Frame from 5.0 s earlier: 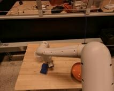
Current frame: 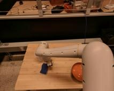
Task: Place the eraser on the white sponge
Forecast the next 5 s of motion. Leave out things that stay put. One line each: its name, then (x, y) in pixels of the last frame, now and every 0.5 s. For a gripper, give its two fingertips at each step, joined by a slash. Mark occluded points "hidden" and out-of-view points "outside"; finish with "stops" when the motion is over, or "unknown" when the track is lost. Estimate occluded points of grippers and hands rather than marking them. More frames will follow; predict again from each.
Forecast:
robot's right gripper: (48, 61)/(47, 61) (47, 61)/(47, 61) (47, 61)/(47, 61) (47, 61)/(46, 61) (47, 61)/(46, 61) (47, 61)/(46, 61) (46, 63)/(45, 63) (43, 64)/(42, 64) (42, 67)/(41, 67) (45, 68)/(39, 69) (49, 68)/(37, 69)

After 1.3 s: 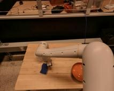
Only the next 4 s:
robot's right gripper: (47, 61)/(47, 61) (47, 61)/(46, 61) (47, 61)/(46, 61) (47, 62)/(46, 62) (45, 63)/(44, 63) (42, 66)/(42, 66) (44, 68)/(40, 68) (48, 68)/(37, 69) (49, 67)/(37, 69)

